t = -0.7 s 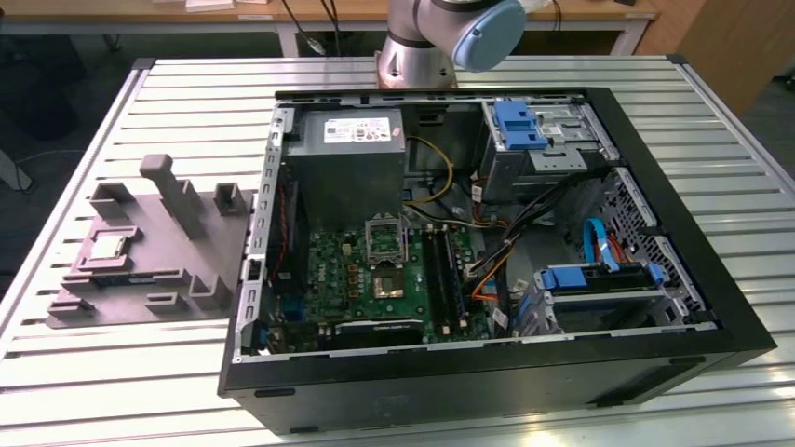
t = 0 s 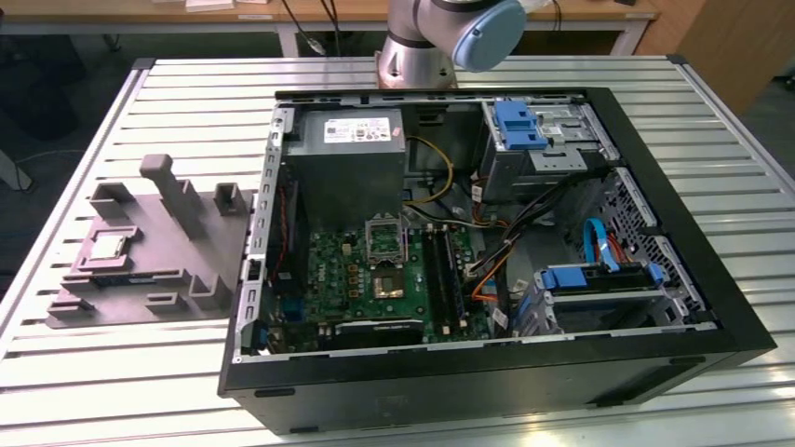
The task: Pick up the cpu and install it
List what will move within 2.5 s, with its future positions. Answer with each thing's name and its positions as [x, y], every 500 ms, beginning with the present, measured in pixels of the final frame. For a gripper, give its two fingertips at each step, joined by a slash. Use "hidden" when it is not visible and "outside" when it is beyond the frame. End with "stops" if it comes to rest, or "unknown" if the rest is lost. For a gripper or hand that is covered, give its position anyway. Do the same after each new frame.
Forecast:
gripper: outside outside outside [2, 116]/outside [10, 115]/outside [16, 116]/outside

